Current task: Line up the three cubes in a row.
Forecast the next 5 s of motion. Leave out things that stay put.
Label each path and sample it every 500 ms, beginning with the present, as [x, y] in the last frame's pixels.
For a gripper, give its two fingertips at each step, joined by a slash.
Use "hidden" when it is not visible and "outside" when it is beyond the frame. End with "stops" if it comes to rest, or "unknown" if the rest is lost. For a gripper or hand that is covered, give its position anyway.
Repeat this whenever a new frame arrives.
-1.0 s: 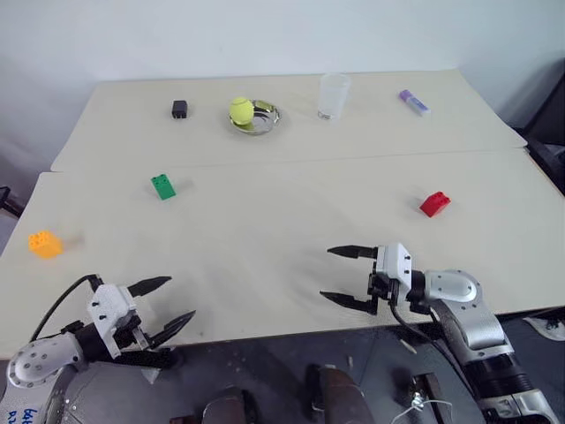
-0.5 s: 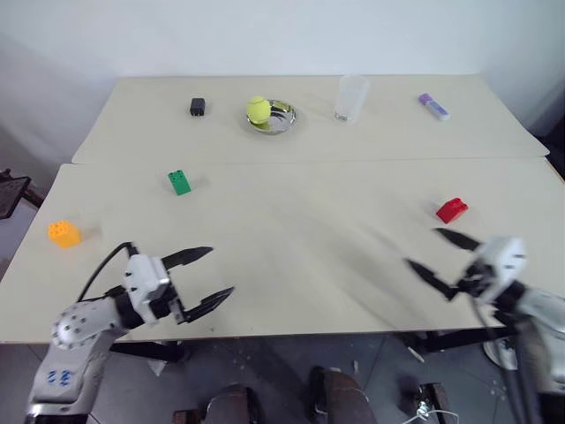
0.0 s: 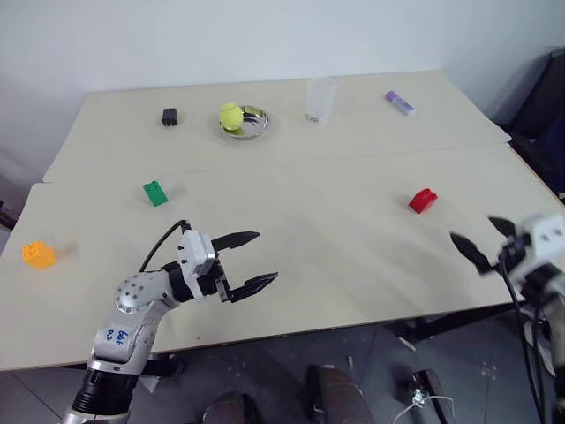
red cube block: [423, 201] [437, 205] [374, 199] [312, 253] [311, 252] [314, 252] stops
green cube block: [155, 193] [167, 188] [159, 191] [163, 189] [161, 190] [165, 188] [171, 187] [172, 186] [192, 189] [249, 232] [269, 253]
orange cube block: [39, 254] [50, 246] [41, 252] [46, 248] [43, 250] [48, 246] [54, 242] stops
left gripper: [260, 234]/[279, 273] [260, 248]/[274, 290] [238, 250]/[255, 288] [219, 263]/[238, 299] [118, 265]/[159, 277] [97, 257]/[142, 256] [128, 215]/[166, 211] [154, 184]/[184, 180] [185, 186]/[199, 186] [248, 220]/[257, 239] [259, 237]/[265, 259]
right gripper: [487, 217]/[449, 232] [439, 199]/[420, 209] [380, 190]/[371, 206] [313, 239]/[311, 260] [320, 212]/[318, 251] [368, 203]/[353, 241] [378, 206]/[360, 242] [371, 211]/[354, 247] [372, 215]/[356, 251] [384, 226]/[367, 263] [385, 230]/[367, 268]

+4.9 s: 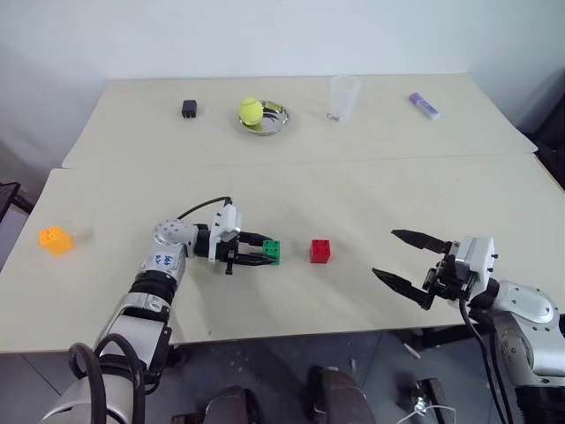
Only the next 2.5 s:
orange cube block: [55, 239] [40, 249] [50, 242] [45, 246] [50, 238] [203, 264]
left gripper: [273, 240]/[277, 260] [202, 226]/[217, 258] [63, 283]/[100, 277] [19, 263]/[65, 247] [39, 246]/[63, 235] [200, 256]/[208, 276]
right gripper: [391, 231]/[372, 269] [358, 223]/[346, 265] [328, 225]/[322, 273] [314, 224]/[311, 272] [317, 230]/[310, 275] [342, 233]/[334, 277]

